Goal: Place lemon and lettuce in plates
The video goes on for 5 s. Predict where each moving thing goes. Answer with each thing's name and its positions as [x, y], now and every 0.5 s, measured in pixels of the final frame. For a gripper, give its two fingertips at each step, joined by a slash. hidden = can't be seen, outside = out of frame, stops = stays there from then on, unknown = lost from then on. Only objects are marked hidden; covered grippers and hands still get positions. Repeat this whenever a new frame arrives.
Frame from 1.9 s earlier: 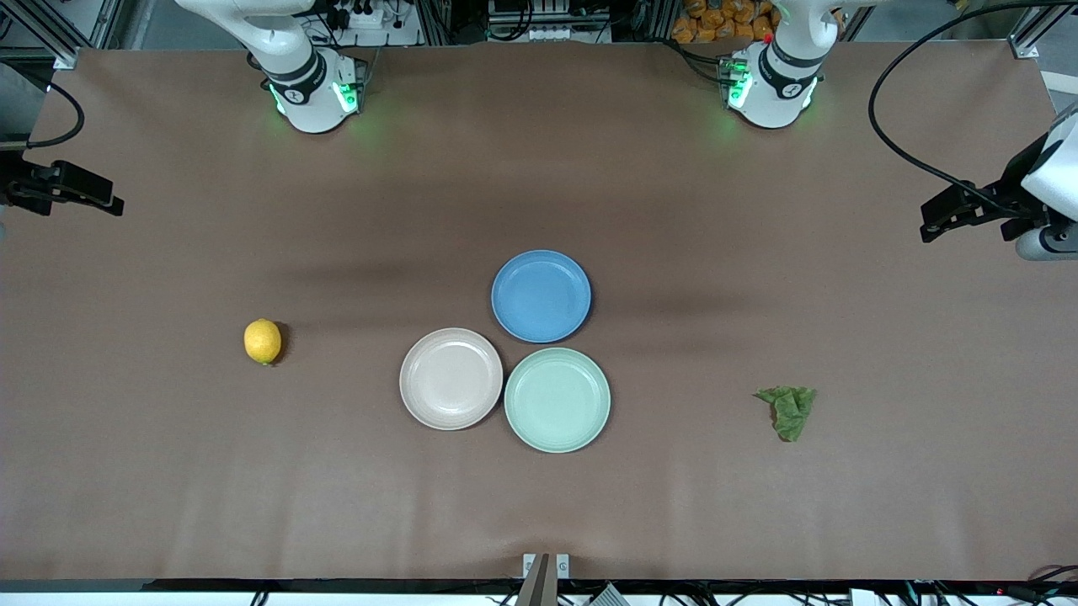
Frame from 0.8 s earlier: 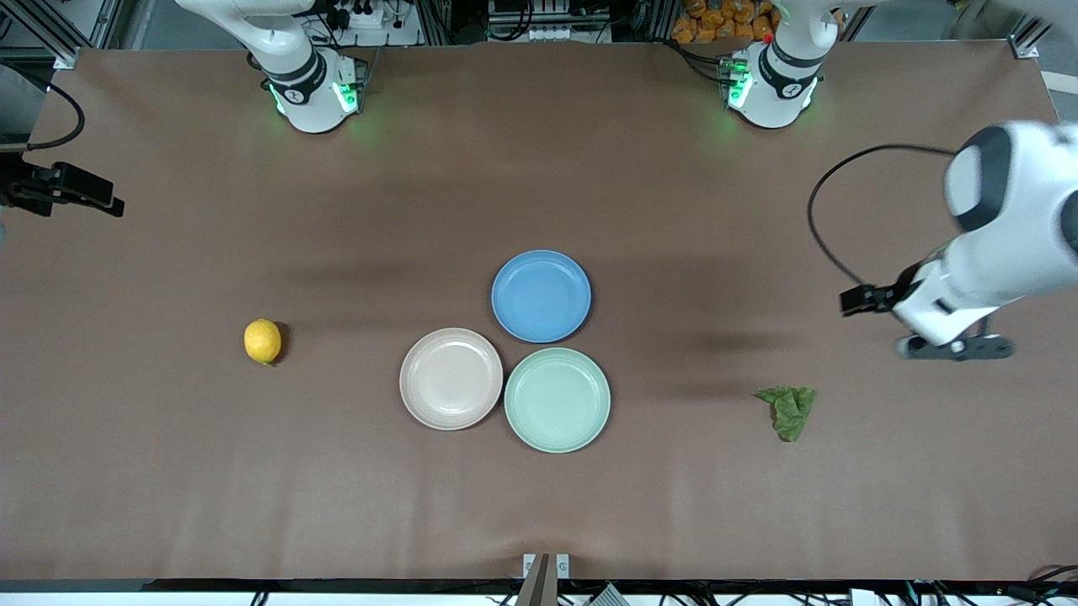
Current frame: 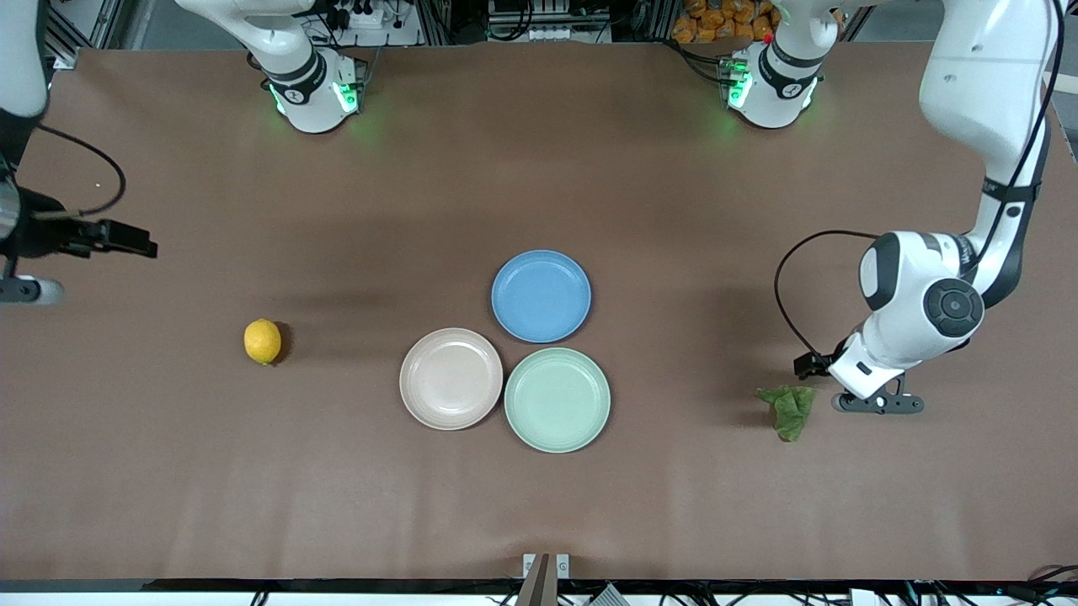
green lettuce leaf: [788, 411] [788, 411] [786, 412] [774, 412] [722, 393] [627, 361] [557, 357] [562, 389] [569, 401] stops
robot's left gripper: [802, 376]/[850, 378] [790, 395]/[835, 394] [775, 400]/[807, 399] [782, 403]/[784, 403] [735, 380]/[737, 380] [620, 330]/[622, 330] [555, 340]/[557, 340] [557, 372]/[564, 374] [555, 383]/[596, 389] [615, 380]/[671, 381] [709, 360]/[770, 361]
robot's right gripper: [93, 252]/[154, 251] [136, 299]/[192, 298] [182, 326]/[232, 324] [210, 346]/[256, 343] [227, 350]/[271, 347] [235, 347]/[278, 343] [243, 349]/[285, 345] [247, 349]/[289, 345] stops

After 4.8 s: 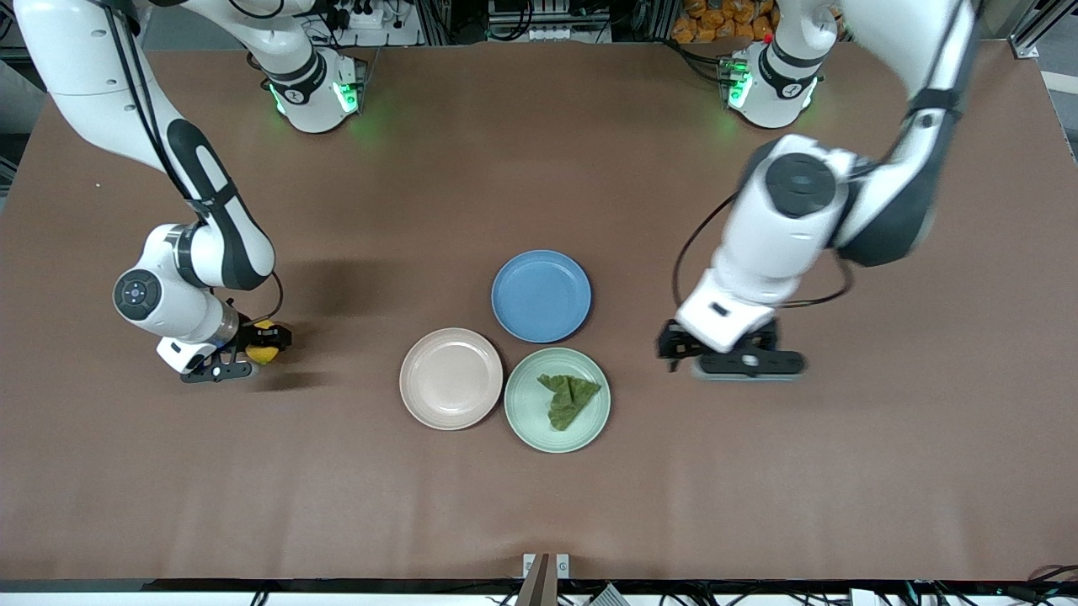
yellow lemon: [263, 342] [263, 342] [267, 345] [271, 349] [292, 350] [328, 349] [364, 349] [398, 355] [432, 362] [457, 368] [458, 366]
robot's left gripper: [673, 367]/[733, 367] [775, 331]/[838, 327] [839, 288]/[907, 277] [892, 256]/[964, 246] [902, 245]/[973, 235] [907, 244]/[979, 234] [896, 240]/[970, 236] [885, 235]/[959, 237] stops
robot's right gripper: [255, 350]/[283, 346] [255, 350]/[282, 346] [254, 354]/[282, 349] [256, 358]/[284, 352] [286, 359]/[314, 356] [309, 359]/[338, 357] [349, 359]/[379, 358] [415, 355]/[445, 354] [444, 370]/[473, 369] [435, 378]/[477, 376] [386, 385]/[431, 381]

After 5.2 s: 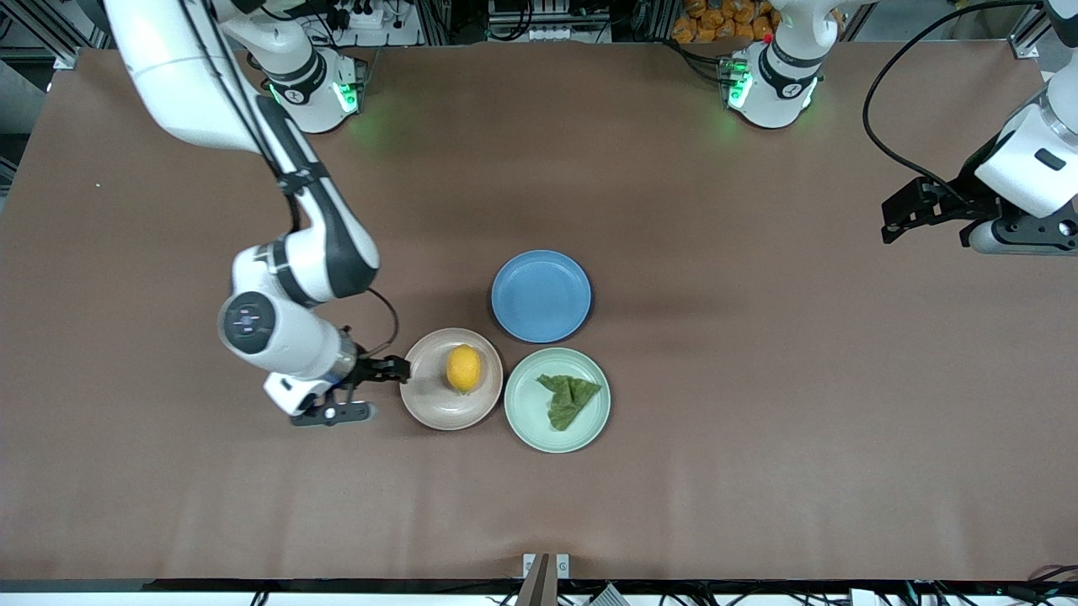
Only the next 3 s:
robot's right gripper: [358, 384]/[405, 378] [291, 383]/[340, 377] [214, 366]/[264, 358] [148, 337]/[203, 332] [92, 292]/[152, 288] [36, 246]/[103, 242] [49, 240]/[113, 237]

